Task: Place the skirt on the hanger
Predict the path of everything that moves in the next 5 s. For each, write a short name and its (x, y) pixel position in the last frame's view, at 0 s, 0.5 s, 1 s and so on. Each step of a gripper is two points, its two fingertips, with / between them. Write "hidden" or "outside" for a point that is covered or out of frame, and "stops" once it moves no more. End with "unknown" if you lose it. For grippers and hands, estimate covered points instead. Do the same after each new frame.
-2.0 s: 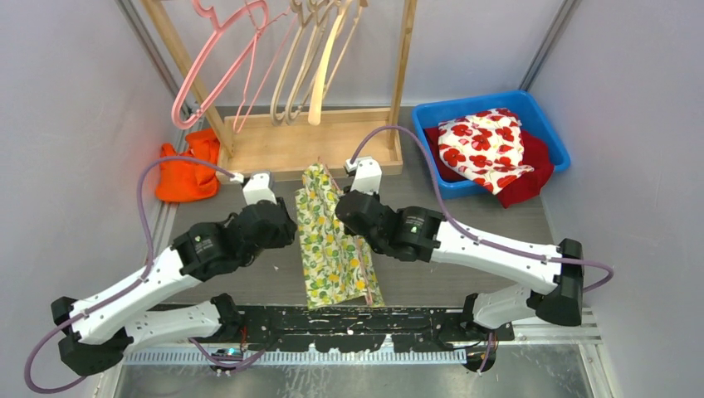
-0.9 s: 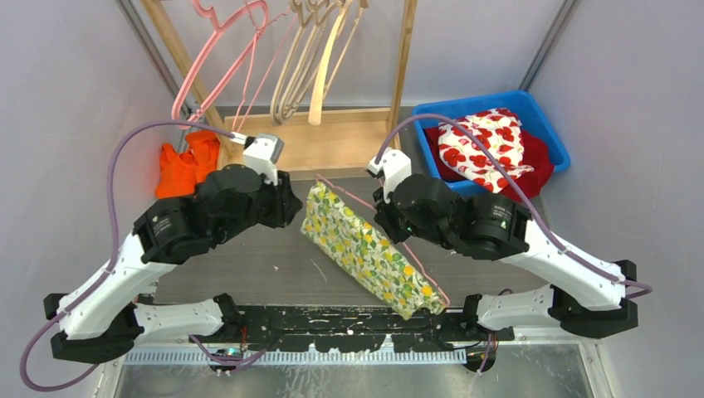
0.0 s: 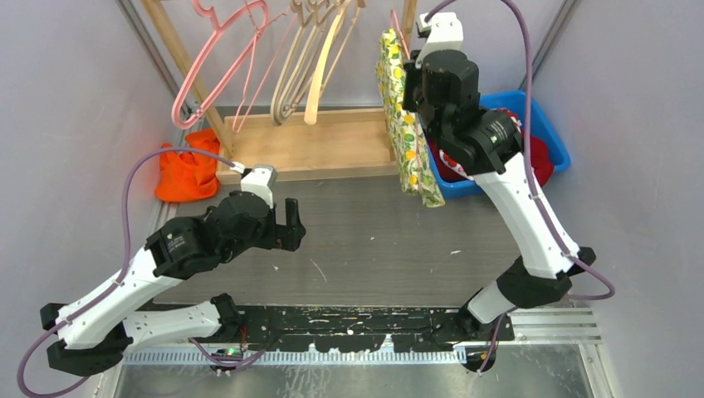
lemon-print skirt: (405, 121) (374, 103) (388, 84) (384, 85) (379, 86) (390, 88) (385, 87) (389, 90) stops
thin pink wire hanger: (412, 88) (394, 64) (400, 46) (398, 49) (396, 52) (400, 58) stops
robot's left gripper: (268, 223)/(304, 229) (276, 227)/(311, 234) (279, 228)/(314, 235) (282, 229)/(318, 236) (287, 228)/(322, 235) (285, 228)/(321, 235) (284, 235)/(319, 242) (290, 241)/(324, 247) (288, 245)/(322, 249) (296, 248)/(329, 253) (300, 247)/(332, 253)
robot's right gripper: (410, 79)/(412, 79) (396, 40)/(398, 40) (396, 25)/(398, 25) (385, 26)/(387, 26) (374, 33)/(389, 33) (396, 65)/(434, 66) (413, 169)/(446, 173) (414, 199)/(445, 205) (453, 149)/(477, 161) (489, 161)/(517, 183) (492, 169)/(512, 190)

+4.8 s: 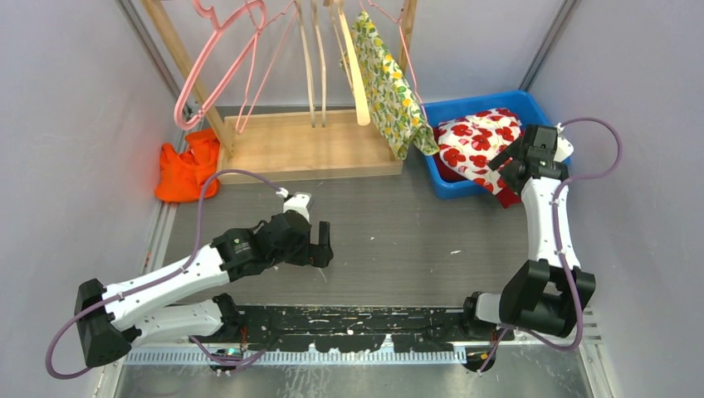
white skirt with red poppies: (481, 148) (482, 146) (476, 156) (464, 175) (436, 191) (402, 213) (375, 228) (353, 236) (338, 242) stops
robot's left gripper: (299, 248)/(332, 254) (300, 247)/(332, 253) (299, 247)/(332, 253) (300, 245)/(332, 252) (291, 242)/(324, 248) (288, 242)/(320, 247) (270, 240)/(304, 242) (260, 240)/(294, 241) (263, 249)/(298, 251) (272, 251)/(301, 247) (286, 252)/(308, 250)
robot's right gripper: (495, 171)/(518, 193) (494, 173)/(496, 175) (501, 142)/(502, 143) (514, 105)/(515, 105) (471, 94)/(471, 94) (367, 160)/(368, 160) (331, 134)/(331, 134) (353, 185)/(356, 185) (384, 232)/(406, 233) (385, 234)/(404, 235) (389, 242)/(407, 243)

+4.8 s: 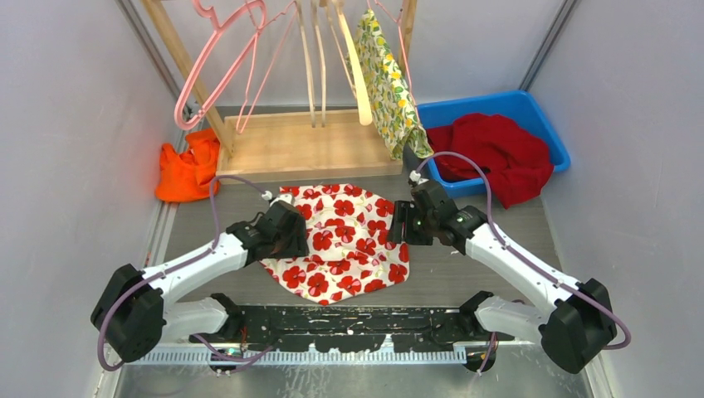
robot's left gripper: (288, 251)/(307, 250) (281, 254)/(306, 251) (288, 258)/(292, 257) (288, 240)/(291, 240) (280, 232)/(283, 231) (274, 245)/(280, 244) (275, 257)/(292, 255) (288, 255)/(295, 254) (284, 252)/(292, 251) (280, 261)/(292, 260) (287, 254)/(289, 253)
robot's right gripper: (388, 239)/(406, 240) (388, 242)/(406, 243) (391, 245)/(409, 246) (393, 247)/(410, 249) (391, 245)/(409, 247) (392, 245)/(411, 247) (395, 250)/(415, 255) stops

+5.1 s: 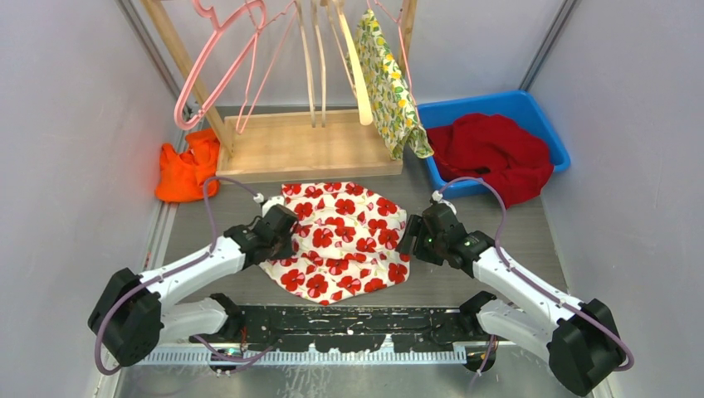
white skirt with red poppies: (337, 241) (334, 241) (330, 242) (329, 242) (327, 237) (327, 220) (331, 189) (333, 186) (334, 206) (336, 214) (343, 221)
robot's left gripper: (288, 250)/(289, 250) (285, 227)/(286, 227) (279, 225)/(280, 225) (279, 226)/(279, 226) (275, 220)/(276, 220) (264, 179)/(265, 179) (254, 146)/(255, 146) (254, 135)/(256, 135) (272, 236)/(273, 236) (264, 207)/(265, 206) (265, 212)/(266, 212)
robot's right gripper: (398, 249)/(419, 256) (398, 250)/(418, 256) (394, 258)/(414, 265) (390, 261)/(400, 266) (391, 246)/(391, 246) (396, 177)/(396, 177) (418, 126)/(419, 126) (412, 100)/(412, 100) (404, 210)/(405, 211) (409, 186)/(410, 186) (410, 184)/(411, 185)

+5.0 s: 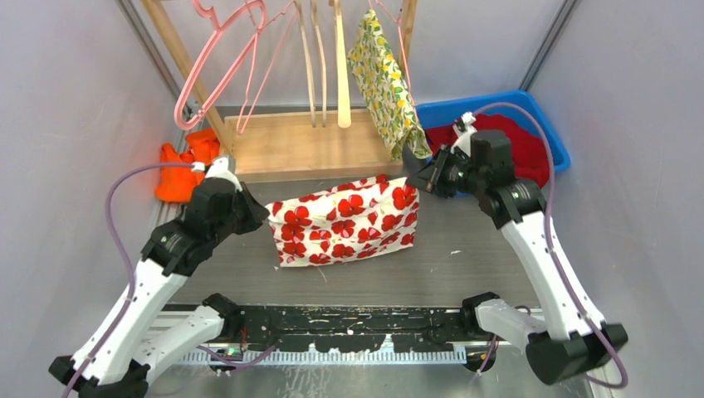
white skirt with red poppies: (343, 222) (342, 225) (342, 225) (342, 225) (342, 225) (342, 225) (342, 226) (343, 225) (345, 222) (345, 214) (342, 165)
robot's left gripper: (266, 211)/(267, 210) (269, 199)/(277, 197) (258, 222)/(275, 217) (268, 263)/(281, 259) (265, 269)/(280, 264) (275, 270)/(288, 266) (287, 267)/(288, 267) (286, 264)/(287, 264) (288, 227)/(289, 227) (268, 177)/(269, 177) (262, 113)/(263, 113)
robot's right gripper: (408, 181)/(410, 182) (394, 163)/(411, 170) (410, 230)/(425, 235) (404, 256)/(418, 260) (408, 251)/(423, 255) (407, 249)/(422, 253) (406, 246)/(417, 249) (406, 249)/(407, 249) (404, 208)/(405, 209) (407, 147)/(408, 148) (415, 77)/(416, 77)

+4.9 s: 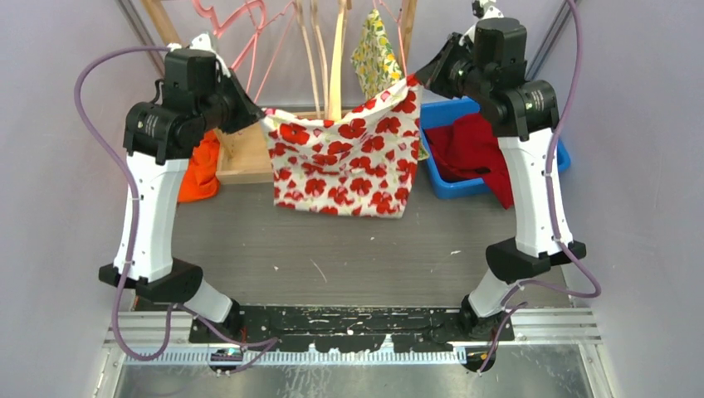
white skirt with red poppies: (343, 157) (336, 202) (334, 229) (336, 246) (340, 255) (344, 263) (347, 272) stops
robot's left gripper: (261, 114)/(262, 114) (269, 232)/(270, 231) (274, 271)/(276, 270) (271, 279)/(277, 277) (289, 260)/(295, 259) (306, 263)/(310, 262) (312, 282)/(316, 281) (287, 299)/(291, 298) (280, 266)/(287, 265) (270, 274)/(281, 273) (264, 278)/(276, 276)
robot's right gripper: (417, 76)/(417, 76) (411, 205)/(411, 205) (402, 253)/(402, 253) (399, 238)/(410, 240) (380, 229)/(390, 230) (370, 238)/(378, 237) (378, 271)/(392, 269) (371, 235)/(391, 232) (348, 179)/(368, 174) (272, 114)/(295, 111) (262, 107)/(285, 105)

